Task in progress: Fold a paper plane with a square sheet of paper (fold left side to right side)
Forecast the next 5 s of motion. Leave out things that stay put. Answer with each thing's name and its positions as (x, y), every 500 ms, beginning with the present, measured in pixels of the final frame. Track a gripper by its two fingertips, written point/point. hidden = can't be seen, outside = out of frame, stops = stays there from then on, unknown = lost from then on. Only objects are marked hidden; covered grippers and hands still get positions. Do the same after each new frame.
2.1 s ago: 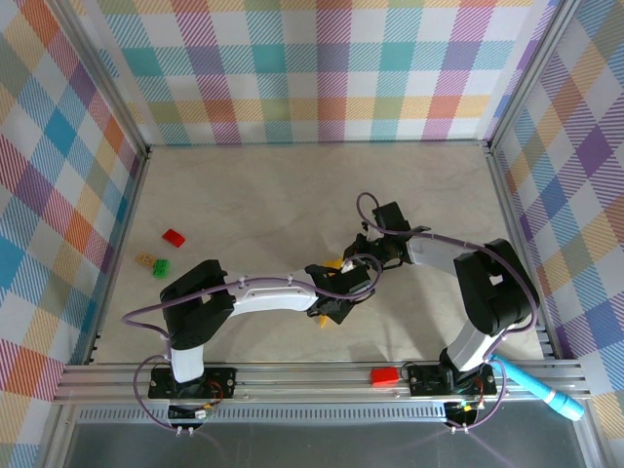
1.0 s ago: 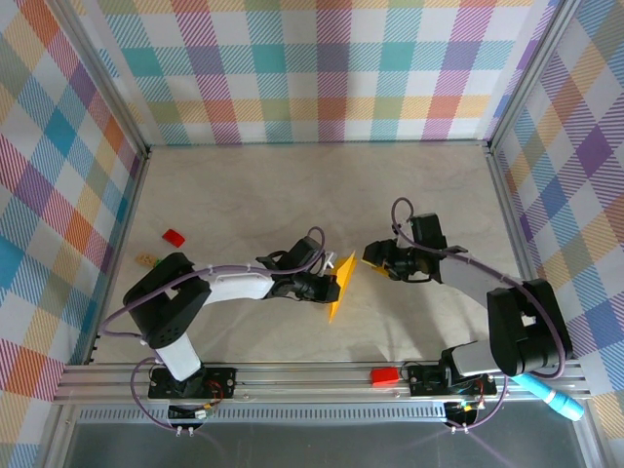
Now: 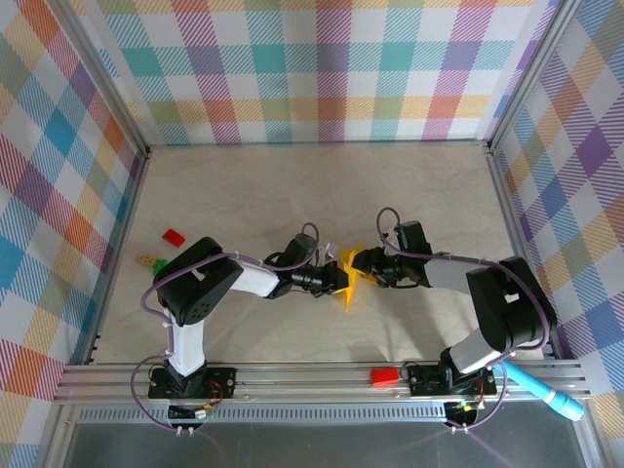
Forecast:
robot's left gripper: (351, 284)/(351, 284) (351, 284)/(351, 284) (351, 284)/(351, 284) (345, 284)/(350, 282) (341, 275)/(347, 272) stops

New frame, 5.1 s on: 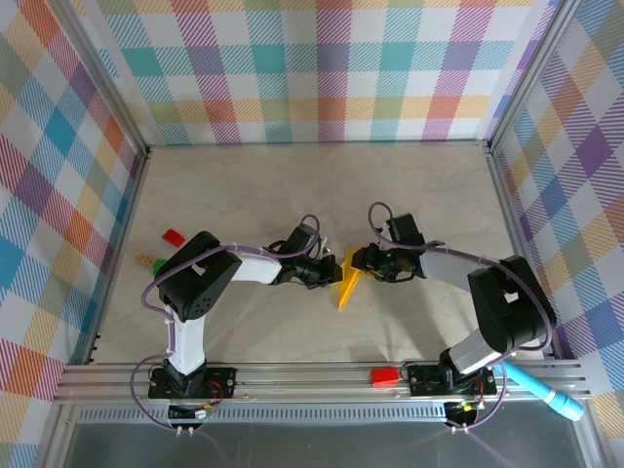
robot's left gripper: (343, 280)/(343, 279) (343, 280)/(344, 280) (343, 280)/(345, 279) (343, 280)/(345, 280) (329, 274)/(332, 273) (336, 272)/(337, 272) (346, 290)/(346, 290) (344, 292)/(344, 292) (342, 295)/(342, 295) stops
robot's right gripper: (352, 267)/(361, 271) (345, 261)/(352, 264) (348, 268)/(355, 271) (350, 271)/(357, 274) (351, 275)/(353, 275) (349, 274)/(350, 274) (349, 274)/(350, 274) (348, 274)/(349, 274) (346, 273)/(348, 273) (345, 267)/(347, 268) (338, 281)/(339, 281)

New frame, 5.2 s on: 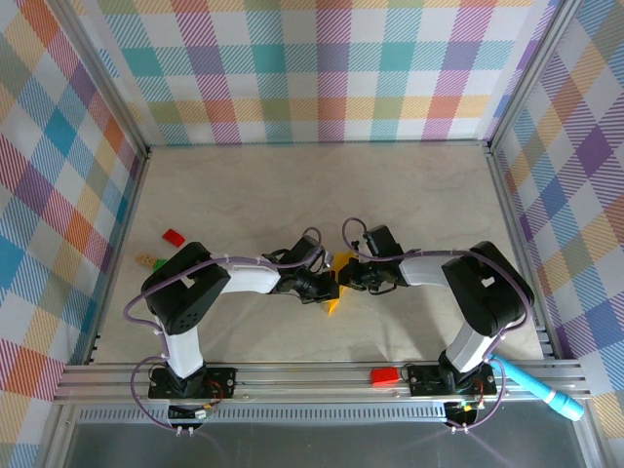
robot's left gripper: (338, 298)/(338, 298) (337, 298)/(337, 298) (337, 298)/(337, 298) (336, 298)/(337, 298) (335, 297)/(335, 297) (334, 294)/(335, 294) (334, 294)/(335, 294) (337, 281)/(337, 281) (340, 294)/(340, 294) (337, 301)/(337, 301) (334, 305)/(334, 305)
robot's right gripper: (339, 283)/(340, 283) (340, 281)/(341, 281) (346, 272)/(348, 272) (351, 262)/(352, 262) (361, 242)/(362, 242) (342, 269)/(344, 270) (337, 281)/(339, 282) stops

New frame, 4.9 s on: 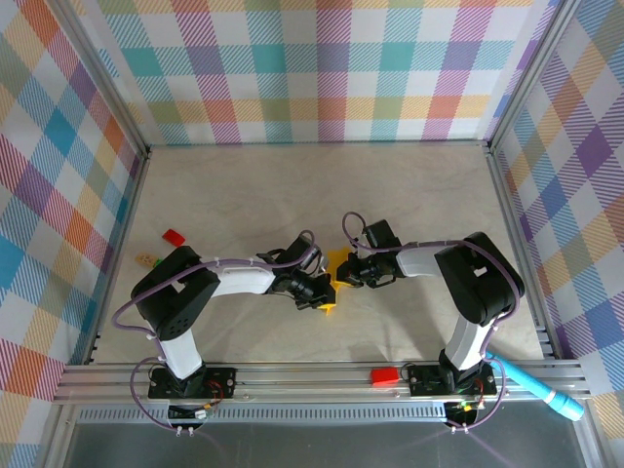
robot's left gripper: (335, 304)/(335, 304) (332, 308)/(332, 308) (331, 309)/(331, 309) (331, 312)/(331, 312) (327, 318)/(327, 318) (336, 296)/(336, 296) (336, 301)/(336, 301) (340, 296)/(340, 296) (336, 302)/(337, 302) (334, 306)/(334, 306) (328, 316)/(328, 316)

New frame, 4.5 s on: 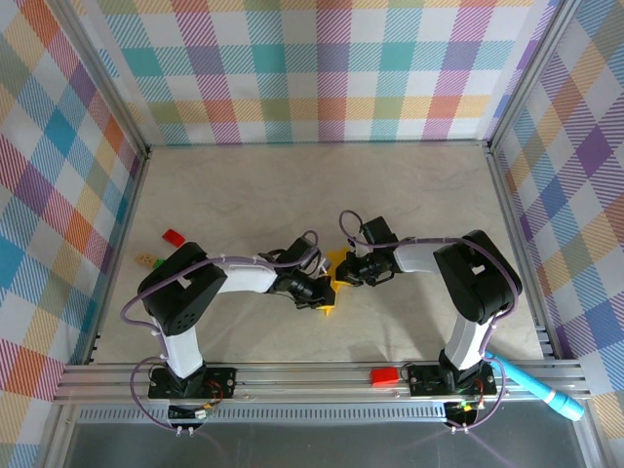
robot's left gripper: (334, 306)/(334, 306) (328, 316)/(328, 316) (325, 317)/(326, 317) (331, 306)/(331, 306) (330, 308)/(330, 308) (330, 308)/(330, 308) (329, 308)/(329, 308) (329, 308)/(329, 308) (330, 308)/(330, 308) (326, 278)/(333, 278) (283, 267)/(296, 265)
robot's right gripper: (337, 282)/(338, 283) (338, 282)/(338, 282) (338, 282)/(339, 282) (337, 281)/(338, 281) (340, 280)/(340, 280) (334, 294)/(334, 294) (334, 293)/(335, 293) (340, 281)/(340, 282) (348, 263)/(349, 263) (355, 264)/(370, 267) (323, 270)/(347, 268)

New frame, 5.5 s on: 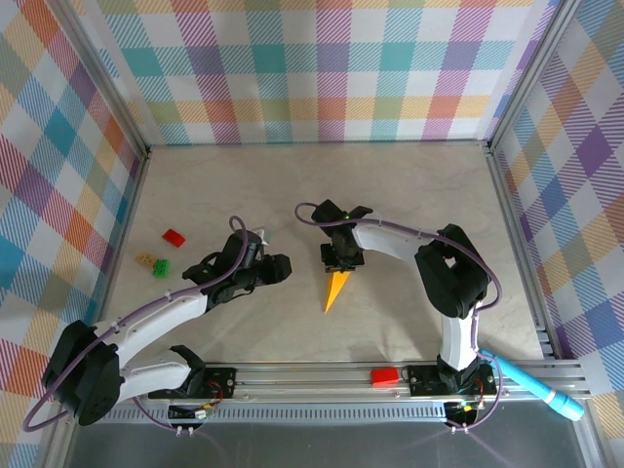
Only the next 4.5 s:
yellow folded paper: (337, 274) (342, 270) (355, 258) (355, 251) (346, 248) (327, 247) (321, 252) (323, 255) stops
robot's left gripper: (274, 266)/(287, 264) (260, 226)/(284, 232) (264, 218)/(289, 246) (272, 242)/(292, 273) (275, 245)/(295, 275) stops
robot's right gripper: (334, 269)/(342, 268) (353, 261)/(354, 261) (371, 254)/(372, 254) (366, 248)/(367, 249) (360, 242)/(361, 242) (337, 238)/(337, 239) (332, 250)/(332, 250) (331, 251)/(334, 252) (333, 250)/(342, 253) (333, 253)/(341, 256)

